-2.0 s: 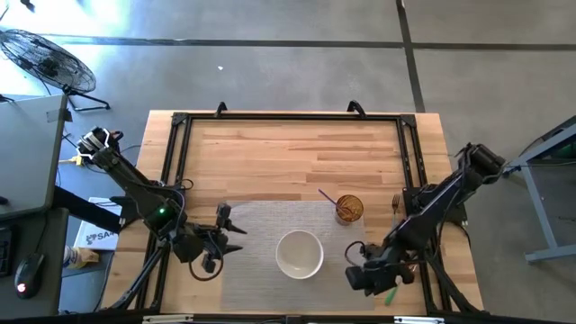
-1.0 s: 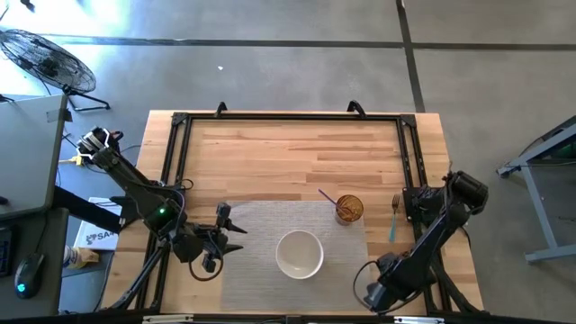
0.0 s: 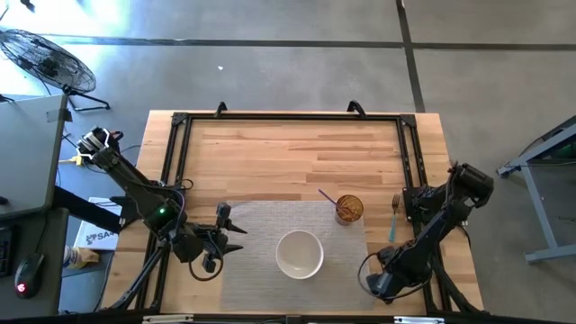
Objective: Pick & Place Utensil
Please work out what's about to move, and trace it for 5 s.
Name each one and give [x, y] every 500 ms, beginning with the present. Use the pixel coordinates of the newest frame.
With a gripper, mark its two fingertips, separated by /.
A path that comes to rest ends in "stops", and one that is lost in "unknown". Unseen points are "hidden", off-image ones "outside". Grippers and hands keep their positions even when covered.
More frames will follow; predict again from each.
robot's right gripper: [390, 287]/[401, 284] [382, 282]/[388, 280] [387, 281]/[393, 278] [385, 277]/[391, 275] [383, 274]/[389, 272] [382, 276]/[388, 275] [383, 274]/[384, 274] [377, 269]/[380, 268] [375, 263]/[378, 262] [381, 257]/[381, 257] [358, 269]/[358, 269]

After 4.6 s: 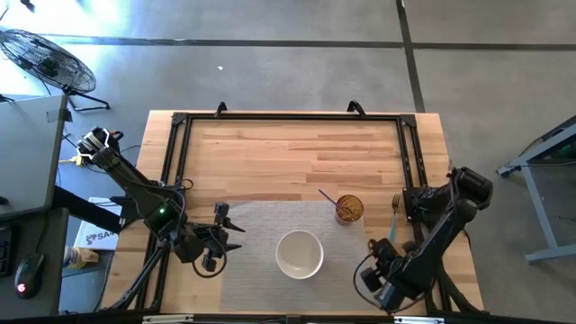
gold spoon with green handle: [383, 266] hidden hidden hidden hidden hidden [310, 259] stops
robot's right gripper: [381, 259]/[382, 259] [351, 272]/[351, 272] [320, 268]/[320, 268] [307, 256]/[307, 256] [303, 257]/[303, 256] [302, 252]/[306, 245] [352, 228]/[360, 220] [387, 227]/[396, 223] [387, 232]/[394, 229] [387, 240]/[392, 239] [391, 241]/[395, 240]

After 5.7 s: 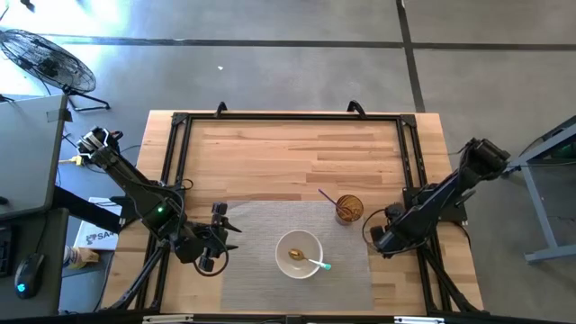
gold fork with blue handle: hidden hidden hidden hidden hidden [391, 247] [383, 273] [331, 274] [317, 268] [308, 262] [306, 261]
robot's right gripper: [394, 233]/[399, 232] [388, 246]/[393, 245] [390, 231]/[395, 230] [388, 231]/[392, 230] [389, 232]/[389, 232] [393, 242]/[393, 242] [378, 275]/[378, 275] [337, 275]/[337, 275] [304, 256]/[304, 256] [303, 260]/[303, 260] [301, 260]/[303, 258]

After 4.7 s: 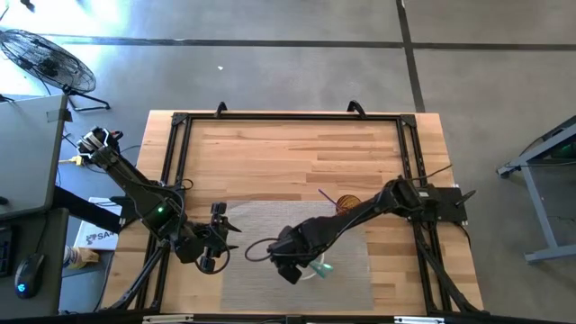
robot's left gripper: [242, 233]/[239, 246] [242, 233]/[239, 246] [241, 232]/[239, 246] [240, 233]/[238, 247] [252, 219]/[251, 233] [254, 194]/[254, 208] [253, 171]/[254, 183] [238, 158]/[240, 169] [228, 149]/[233, 158] [225, 157]/[228, 167] [229, 171]/[229, 182]
robot's right gripper: [302, 259]/[302, 259] [300, 261]/[303, 257] [302, 258]/[303, 253] [307, 264]/[307, 264] [335, 210]/[335, 210] [359, 198]/[359, 198] [359, 192]/[359, 192] stops

